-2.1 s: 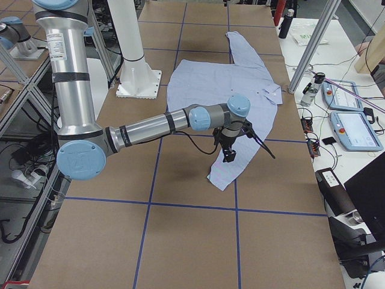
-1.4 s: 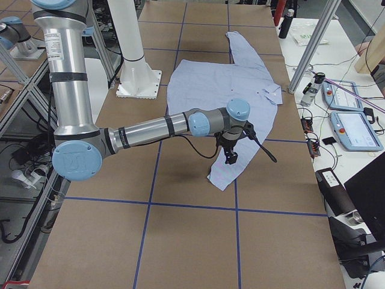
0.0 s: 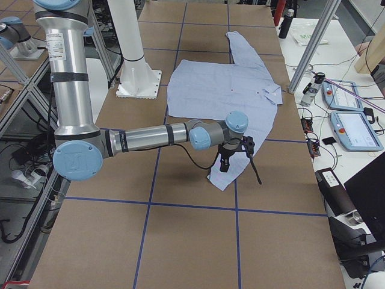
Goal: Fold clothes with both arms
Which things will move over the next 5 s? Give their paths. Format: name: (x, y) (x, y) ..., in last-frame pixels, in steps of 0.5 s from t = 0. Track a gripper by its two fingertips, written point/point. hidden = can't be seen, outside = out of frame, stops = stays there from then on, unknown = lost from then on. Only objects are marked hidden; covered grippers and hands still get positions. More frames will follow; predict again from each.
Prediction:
light blue long-sleeved shirt: (227, 101) (227, 101) (227, 101) (227, 101) (227, 101) (227, 101) (227, 101) (227, 100) (227, 99) (226, 95) (225, 91)
robot's right gripper: (222, 153)/(222, 170) (221, 157)/(216, 172) (216, 164)/(210, 179) (214, 166)/(208, 180) (213, 168)/(208, 181) (213, 170)/(208, 182) (213, 172)/(208, 184) (211, 176)/(211, 177) (221, 155)/(221, 155) (237, 112)/(237, 113) (238, 84)/(238, 84)

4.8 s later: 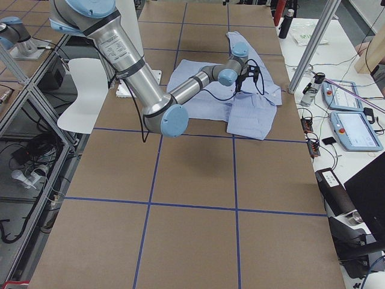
robot's left gripper: (228, 3)/(225, 6) (228, 3)/(224, 6) (228, 3)/(225, 6) (228, 3)/(224, 6) (228, 3)/(224, 6) (231, 4)/(228, 7) (237, 9)/(234, 12) (237, 21)/(235, 24) (238, 24)/(236, 28) (236, 25)/(235, 29) (232, 27)/(232, 30)
robot's right gripper: (239, 92)/(239, 93) (238, 73)/(238, 73) (237, 67)/(237, 67) (235, 66)/(234, 67) (236, 62)/(236, 69) (240, 52)/(237, 63) (246, 65)/(242, 76) (240, 75)/(237, 87) (238, 78)/(234, 91) stops

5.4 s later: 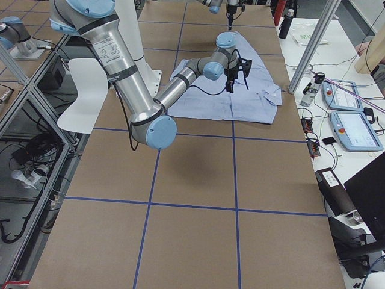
robot's left gripper: (230, 28)/(230, 31) (229, 31)/(228, 34) (228, 33)/(228, 35) (228, 34)/(228, 35) (232, 34)/(232, 34) (244, 34)/(244, 34) (246, 46)/(246, 46) (240, 64)/(240, 64) (232, 75)/(232, 75) (228, 79)/(228, 79) (223, 84)/(224, 84)
robot's right gripper: (236, 80)/(232, 92) (236, 80)/(232, 93) (236, 80)/(232, 93) (236, 81)/(232, 94) (236, 82)/(232, 95) (233, 89)/(229, 102) (235, 101)/(231, 114) (236, 111)/(232, 124) (237, 115)/(232, 129) stops

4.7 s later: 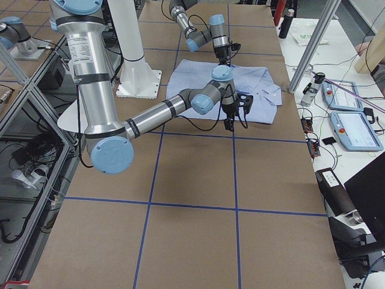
robot's left gripper: (227, 81)/(227, 81) (221, 85)/(223, 85) (219, 83)/(223, 82) (217, 69)/(219, 69) (219, 59)/(219, 59) (220, 57)/(220, 58) (219, 57)/(220, 58) (219, 57)/(220, 58) (219, 57)/(220, 58) (219, 58)/(220, 58) (214, 53)/(216, 54)
robot's right gripper: (237, 117)/(232, 131) (238, 118)/(232, 132) (236, 114)/(230, 129) (221, 102)/(214, 115) (197, 97)/(188, 108) (182, 101)/(174, 111) (177, 107)/(168, 116) (174, 108)/(166, 117) (173, 110)/(167, 116) (170, 113)/(170, 113) (170, 111)/(170, 112)

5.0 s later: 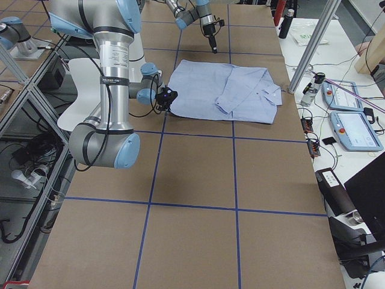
robot's left gripper: (215, 54)/(216, 55) (199, 51)/(200, 54) (189, 57)/(191, 60) (186, 59)/(187, 62) (184, 60)/(186, 63) (184, 61)/(185, 63) (184, 60)/(184, 60) (179, 54)/(179, 54) (176, 50)/(176, 50) (193, 48)/(193, 48) (215, 48)/(215, 48)
robot's right gripper: (170, 111)/(170, 112) (170, 111)/(169, 112) (170, 112)/(169, 112) (170, 112)/(169, 112) (170, 112)/(169, 112) (170, 112)/(169, 112) (170, 112)/(169, 112) (169, 111)/(168, 111) (170, 102)/(170, 102) (188, 99)/(188, 99) (212, 94)/(212, 94)

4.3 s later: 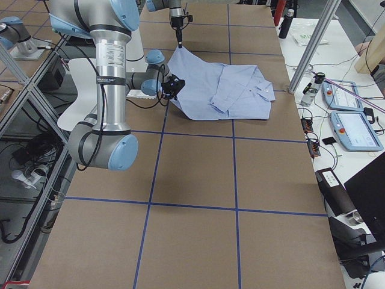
light blue long-sleeved shirt: (220, 89) (226, 89) (231, 89) (237, 90) (240, 91) stops
robot's left gripper: (182, 49)/(182, 49) (205, 50)/(205, 50) (224, 45)/(224, 45) (230, 46)/(230, 46) (238, 53)/(238, 53) (246, 57)/(247, 57) (249, 59)/(249, 59) (252, 55)/(254, 57) (254, 52)/(257, 54) stops
robot's right gripper: (177, 99)/(177, 100) (201, 98)/(201, 98) (223, 91)/(223, 91) (238, 94)/(237, 94) (249, 99)/(249, 99) (256, 107)/(256, 108) (258, 115)/(257, 116) (264, 107)/(257, 115) (248, 105)/(241, 114) (225, 112)/(219, 122) (220, 113)/(214, 122)

